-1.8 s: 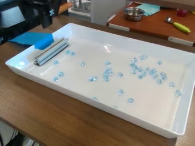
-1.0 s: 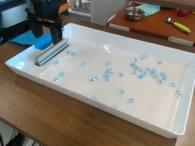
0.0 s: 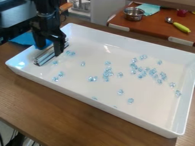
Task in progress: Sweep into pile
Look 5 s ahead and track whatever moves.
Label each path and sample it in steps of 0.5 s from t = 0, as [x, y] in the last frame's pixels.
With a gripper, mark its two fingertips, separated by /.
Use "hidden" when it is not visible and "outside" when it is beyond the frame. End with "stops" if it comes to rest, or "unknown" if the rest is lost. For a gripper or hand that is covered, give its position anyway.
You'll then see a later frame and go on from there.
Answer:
silver aluminium bar: [52, 52] [53, 53] [63, 56] [85, 62] [122, 76] [143, 75] [136, 72] [129, 69] [122, 67] [135, 68] [148, 69]
blue crystal beads: [126, 73] [126, 73] [126, 73] [130, 75] [138, 79] [150, 83] [152, 84] [154, 84] [156, 84] [157, 84] [158, 84]
black robot gripper: [41, 49]/[58, 56] [44, 50]/[55, 56] [56, 55]/[66, 60] [79, 60]/[89, 66] [115, 74]/[125, 80] [137, 74]/[148, 79] [129, 71]/[140, 76] [122, 67]/[132, 73] [115, 64]/[125, 70] [128, 66]/[139, 72] [142, 67]/[153, 73]

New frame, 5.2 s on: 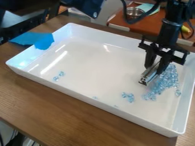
silver aluminium bar: [154, 70] [117, 63] [79, 56] [60, 55] [53, 64] [60, 69] [74, 76] [91, 83] [111, 89] [127, 90] [146, 88]
blue crystal beads: [158, 84] [159, 84] [159, 84] [159, 84] [159, 84] [159, 84] [159, 84] [159, 85] [160, 86] [161, 86] [162, 87]
black robot gripper: [147, 68]/[159, 74] [110, 60]/[121, 66] [73, 52]/[82, 59] [54, 51]/[62, 58] [49, 59]/[56, 67] [56, 64]/[63, 72] [71, 72]/[79, 80] [87, 79]/[96, 86] [106, 86]/[117, 93] [122, 87]/[134, 93] [140, 87]/[154, 91]

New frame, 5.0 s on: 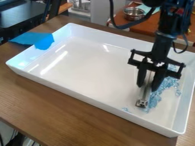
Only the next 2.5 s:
silver aluminium bar: [146, 88] [145, 74] [102, 44] [79, 42] [68, 51] [59, 58]
black robot gripper: [140, 87]/[154, 91] [138, 73]/[152, 77] [95, 41]/[107, 45] [70, 36]/[83, 42] [57, 41]/[73, 47] [47, 44]/[64, 51]

